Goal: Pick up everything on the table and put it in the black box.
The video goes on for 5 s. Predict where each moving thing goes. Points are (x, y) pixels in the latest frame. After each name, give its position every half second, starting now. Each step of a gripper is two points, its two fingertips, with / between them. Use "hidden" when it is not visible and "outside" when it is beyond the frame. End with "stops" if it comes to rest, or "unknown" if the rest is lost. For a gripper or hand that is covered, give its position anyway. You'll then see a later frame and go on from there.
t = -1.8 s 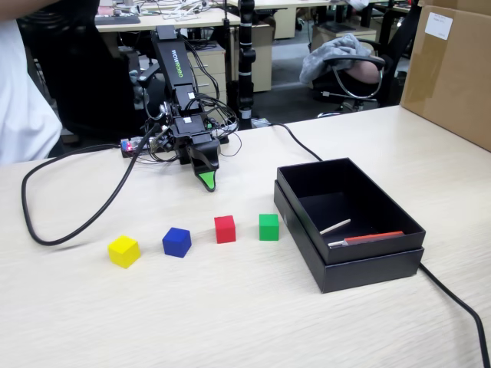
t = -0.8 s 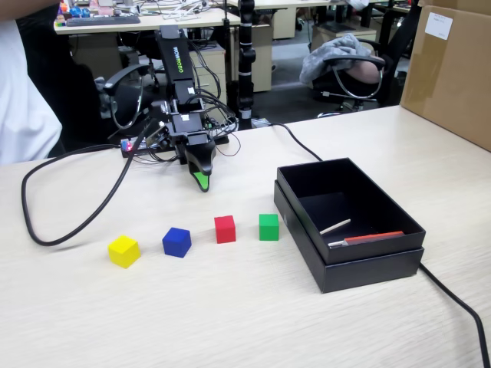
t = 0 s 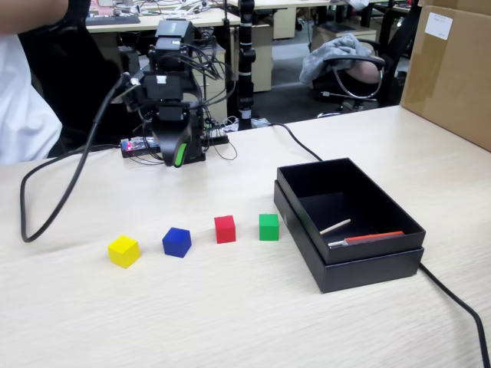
yellow cube: (124, 251) (124, 251) (124, 251) (125, 249) (210, 162) (297, 153) (317, 182) (326, 206) (328, 211) stops
black robot gripper: (178, 166)/(169, 165) (127, 205)/(101, 212) (129, 236)/(103, 256) (130, 242)/(110, 264) (205, 169)/(207, 174) (288, 161)/(303, 163) (309, 186)/(326, 189) (310, 192)/(337, 190) (250, 160)/(268, 146) (181, 197)/(179, 209) (178, 217)/(174, 234)

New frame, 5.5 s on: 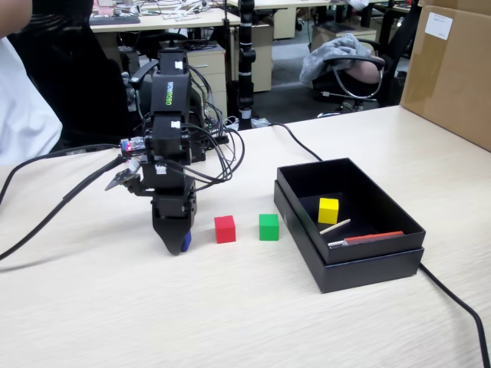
blue cube: (177, 238) (249, 151) (317, 157) (325, 169) (332, 181) (338, 191) stops
red cube: (225, 229) (225, 229) (225, 229) (225, 229) (225, 229) (225, 229) (225, 229) (225, 229) (230, 211) (276, 195) (323, 186)
black robot gripper: (180, 235)/(175, 254) (245, 158)/(255, 162) (311, 161)/(328, 166) (290, 161)/(306, 163) (268, 160)/(284, 159) (238, 168)/(251, 170) (223, 208)/(229, 221) (222, 225)/(227, 242) (227, 210)/(231, 224) (272, 195)/(283, 205) (313, 181)/(333, 185)

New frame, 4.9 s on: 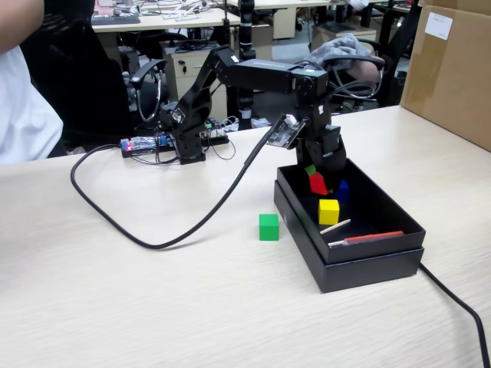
red cube: (321, 183) (333, 195) (343, 205) stops
green cube: (269, 227) (269, 227) (269, 227) (269, 227) (269, 227) (267, 223) (292, 198) (317, 180) (316, 198) (313, 205) (313, 205)
black robot gripper: (315, 185)/(335, 191) (304, 165)/(327, 162) (292, 155)/(317, 148) (280, 186)/(298, 192) (267, 218)/(279, 236) (264, 222)/(272, 238) (288, 199)/(300, 210) (312, 182)/(331, 189) (289, 167)/(307, 166) (252, 140)/(262, 126) (229, 164)/(232, 148)

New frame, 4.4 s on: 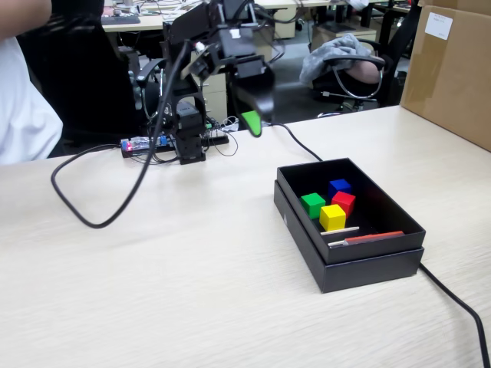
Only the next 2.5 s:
black robot gripper: (257, 136)/(269, 121) (233, 159)/(238, 143) (210, 182)/(208, 165) (201, 192)/(198, 174) (203, 192)/(202, 173) (205, 192)/(206, 172)

